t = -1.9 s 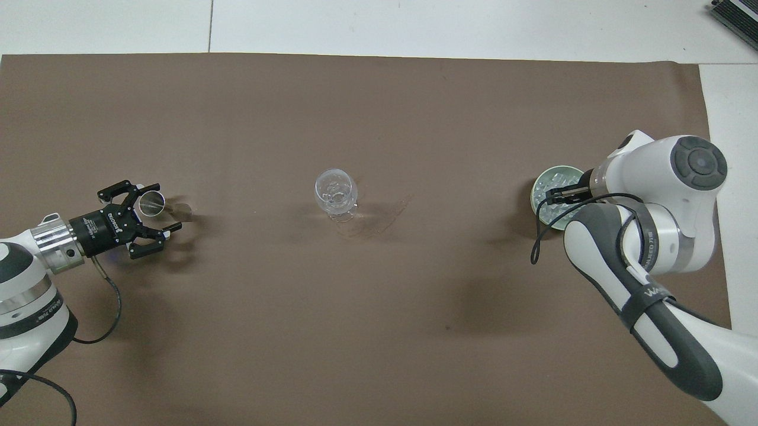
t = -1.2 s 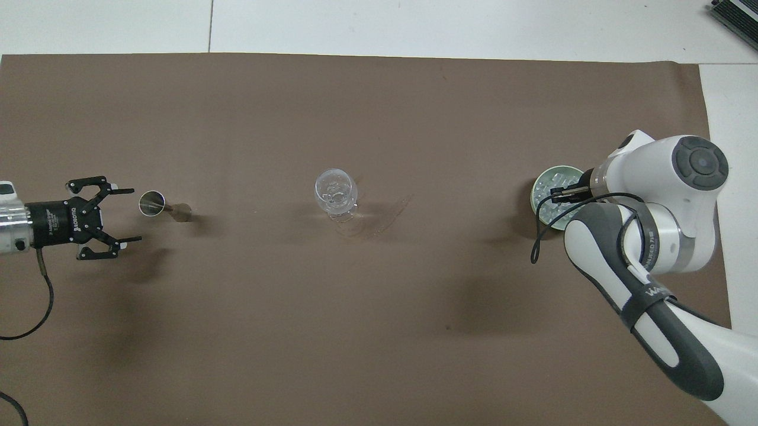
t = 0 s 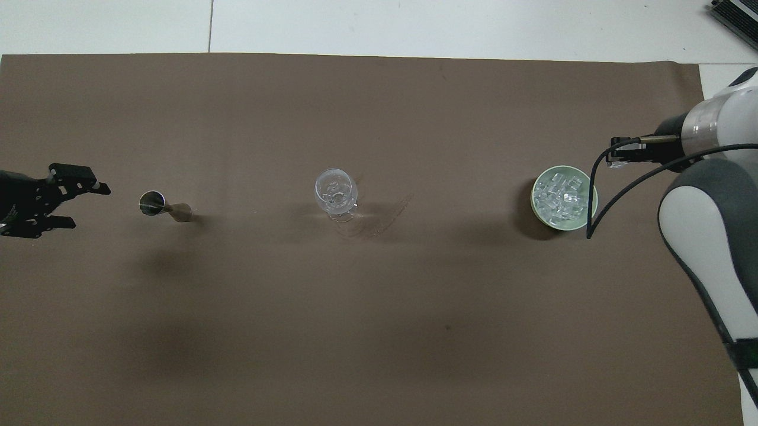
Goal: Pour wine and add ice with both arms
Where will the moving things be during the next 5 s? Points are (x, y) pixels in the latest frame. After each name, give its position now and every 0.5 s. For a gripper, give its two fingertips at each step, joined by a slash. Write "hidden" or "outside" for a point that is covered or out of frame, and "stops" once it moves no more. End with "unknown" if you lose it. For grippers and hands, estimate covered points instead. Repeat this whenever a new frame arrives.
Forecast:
clear ice cube: (617, 163) (621, 157) (606, 159) (545, 164) (463, 176) (406, 177) (373, 174) (350, 180) (341, 185) (335, 187) (335, 187)
robot's left gripper: (103, 188)/(70, 220) (118, 194)/(75, 210) (157, 205)/(109, 208) (169, 218)/(118, 213) (123, 208)/(61, 201) (66, 211)/outside (72, 212)/(1, 204) (69, 212)/outside (60, 213)/outside (74, 220)/(5, 217) (72, 231)/(2, 229)
robot's right gripper: (623, 156)/(609, 155) (628, 148)/(614, 147) (619, 148)/(605, 147) (552, 158)/(538, 157) (469, 165)/(455, 162) (418, 170)/(403, 167) (383, 163)/(369, 160) (362, 171)/(349, 169) (346, 176)/(333, 173) stops

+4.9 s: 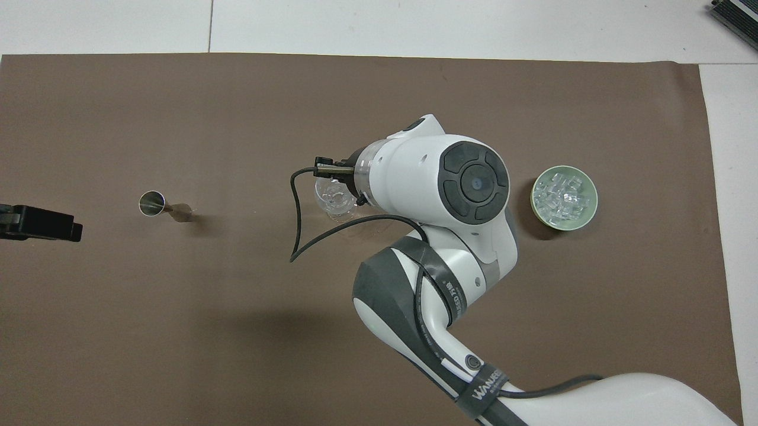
robot's right gripper: (346, 171)/(333, 169) (340, 175)/(328, 173) (336, 177)/(323, 175) (337, 176)/(324, 174) (345, 172)/(315, 168) (346, 166)/(313, 161) (377, 146)/(333, 139) (445, 137)/(397, 128) (525, 152)/(462, 141) (581, 155)/(515, 146) (649, 152)/(579, 144)

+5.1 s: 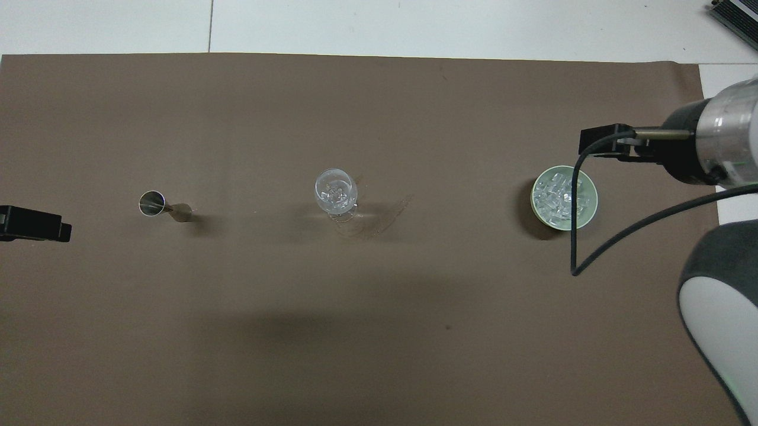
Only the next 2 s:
robot's right gripper: (658, 154)/(587, 147) (705, 165)/(630, 156) (717, 170)/(646, 159) (722, 175)/(650, 170) (694, 169)/(627, 167)

